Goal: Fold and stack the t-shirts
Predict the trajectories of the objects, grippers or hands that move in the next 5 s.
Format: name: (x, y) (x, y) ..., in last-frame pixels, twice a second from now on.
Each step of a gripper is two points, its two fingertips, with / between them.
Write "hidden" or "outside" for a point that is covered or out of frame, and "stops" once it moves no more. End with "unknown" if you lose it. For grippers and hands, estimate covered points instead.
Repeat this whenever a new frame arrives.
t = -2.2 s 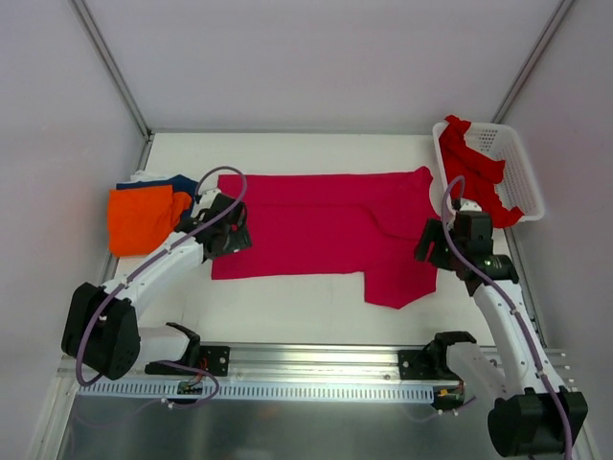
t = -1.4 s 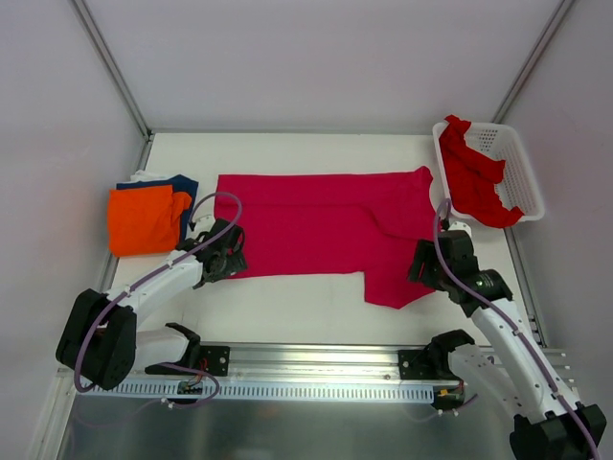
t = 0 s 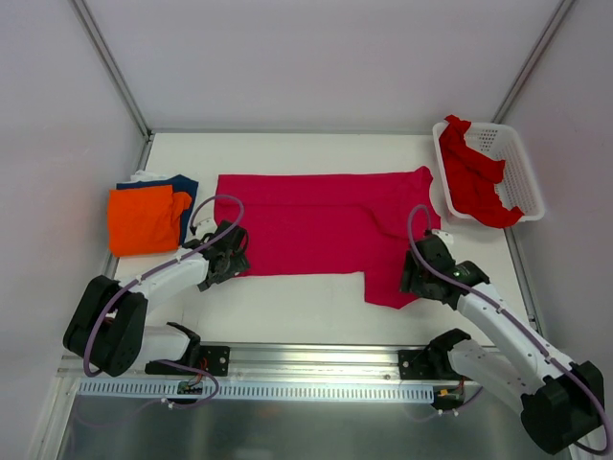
crimson t-shirt: (332, 229) (332, 229) (332, 229) (331, 229) (330, 229) (328, 228) (324, 225) (321, 224) stops
robot's left gripper: (210, 281)/(239, 268) (210, 281)/(239, 268) (211, 280)/(239, 267) (215, 278)/(237, 268) (225, 272)/(229, 270) (223, 266)/(227, 265) (228, 249)/(231, 248) (203, 271)/(235, 260) (203, 278)/(233, 267) (206, 281)/(232, 268) (211, 279)/(230, 268)
robot's right gripper: (407, 287)/(430, 291) (398, 291)/(420, 294) (399, 301)/(420, 303) (403, 293)/(405, 293) (404, 293)/(404, 293) (401, 276)/(401, 276) (403, 248)/(403, 248) (399, 240)/(399, 240) (404, 243)/(404, 243) (410, 245)/(410, 245) (412, 244)/(412, 244)

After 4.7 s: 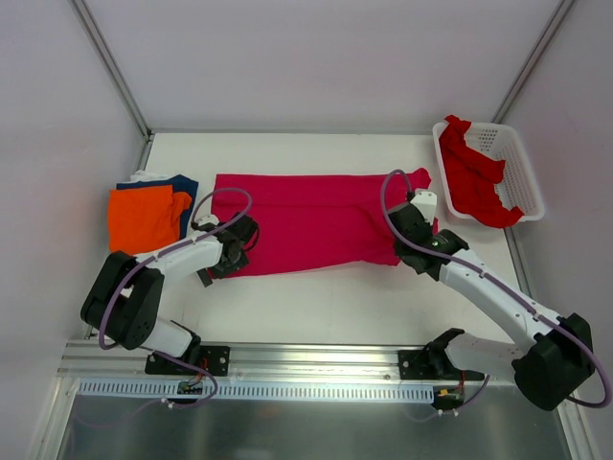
robot's left gripper: (208, 280)/(232, 268) (219, 274)/(226, 271) (221, 273)/(222, 273) (233, 237)/(234, 237) (225, 222)/(225, 222) (230, 209)/(230, 209) (211, 203)/(240, 199) (217, 178)/(250, 171) (251, 210)/(267, 209) (258, 217)/(263, 216) (257, 220)/(262, 220)
robot's right gripper: (411, 245)/(411, 245) (413, 245)/(413, 245) (414, 247)/(414, 247) (409, 232)/(409, 232) (406, 209)/(406, 209) (404, 200)/(404, 200) (400, 190)/(413, 188) (416, 172)/(435, 173) (414, 205)/(414, 205) (402, 217)/(402, 217) (401, 199)/(401, 199)

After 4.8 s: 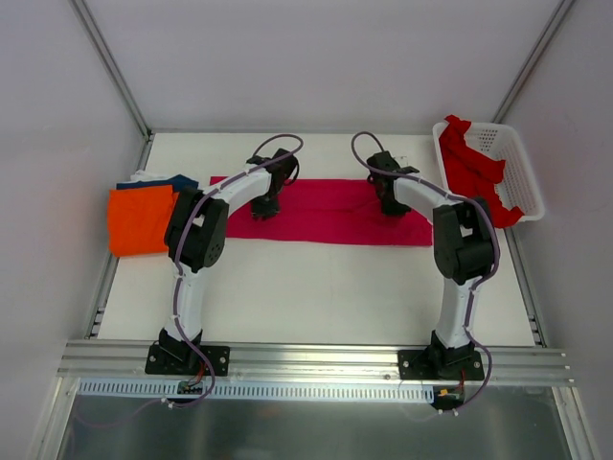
robot's right gripper: (401, 215)/(401, 215) (396, 188)/(396, 188) (395, 203)/(395, 203) (400, 207)/(408, 207) (403, 211)/(412, 212) (402, 208)/(410, 209) (402, 208)/(404, 208) (400, 208)/(406, 208) (403, 208)/(403, 208) (415, 202)/(415, 202) (422, 200)/(422, 200)

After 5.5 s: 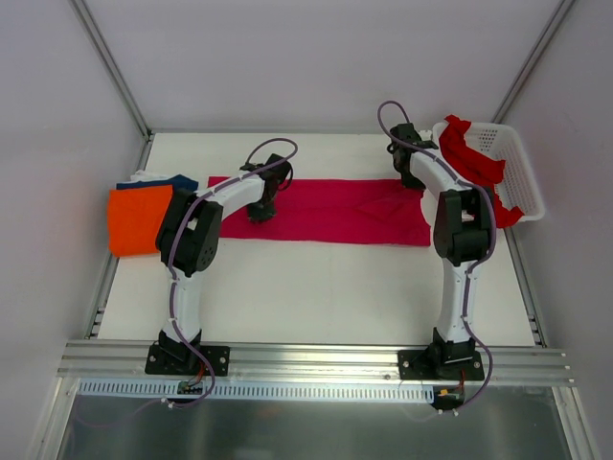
crimson t-shirt: (317, 211) (316, 211) (314, 211) (313, 212) (312, 212) (311, 213) (311, 214) (309, 218) (308, 230) (311, 242) (321, 249)
robot's left gripper: (253, 223)/(257, 222) (252, 223)/(257, 222) (252, 223)/(256, 223) (250, 225)/(254, 225) (250, 225)/(254, 225) (250, 226)/(254, 225) (250, 228)/(253, 228) (253, 236)/(255, 235) (260, 261)/(262, 260) (283, 283)/(285, 283) (328, 294)/(329, 293)
robot's right gripper: (425, 189)/(425, 189) (413, 184)/(440, 183) (409, 193)/(409, 193) (378, 212)/(379, 213) (370, 210)/(375, 211) (373, 206)/(373, 206) (384, 220)/(384, 220) (384, 225)/(384, 225) (381, 213)/(381, 213) (375, 195)/(375, 195) (367, 180)/(367, 180)

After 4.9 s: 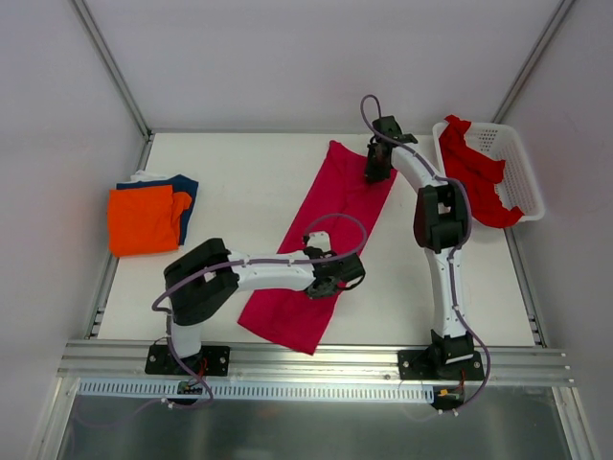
robot's left gripper: (319, 292)/(321, 292) (327, 288)/(339, 288) (287, 195)/(328, 192) (286, 265)/(286, 265) (287, 287)/(287, 287) (289, 297)/(289, 297) (301, 301)/(302, 301) (292, 286)/(316, 289) (257, 228)/(294, 224) (250, 245)/(284, 244) (251, 252)/(286, 251)
robot's right gripper: (370, 183)/(370, 183) (361, 171)/(366, 172) (394, 109)/(406, 111) (372, 207)/(372, 207) (367, 197)/(367, 197) (364, 196)/(364, 196) (356, 186)/(356, 186) (349, 179)/(367, 180) (365, 194)/(375, 192) (343, 292)/(357, 286) (324, 316)/(335, 310)

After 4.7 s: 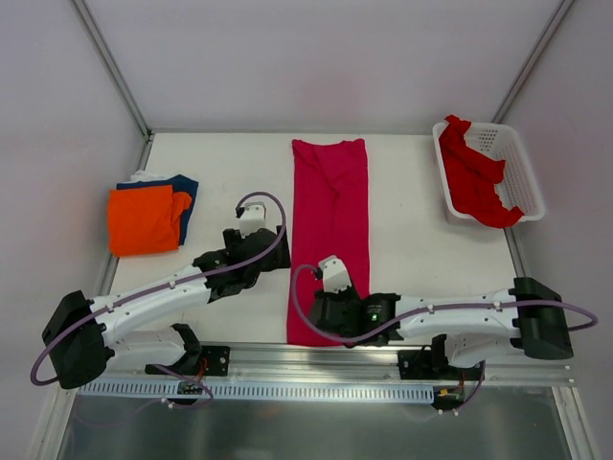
robot's left gripper: (250, 250)/(284, 249) (252, 252)/(286, 251) (250, 256)/(284, 255) (249, 257)/(284, 256) (251, 260)/(284, 260) (254, 263)/(288, 263) (289, 268)/(290, 268) (300, 270)/(300, 270) (303, 268)/(304, 268) (301, 270)/(302, 269) (283, 275)/(284, 275)
robot's right gripper: (330, 307)/(343, 300) (322, 318)/(333, 313) (315, 328)/(325, 322) (324, 327)/(324, 327) (317, 329)/(317, 329) (320, 337)/(320, 337) (320, 338)/(320, 338) (319, 338)/(319, 338) (315, 346)/(315, 346) (301, 355)/(329, 339) (308, 336)/(330, 324)

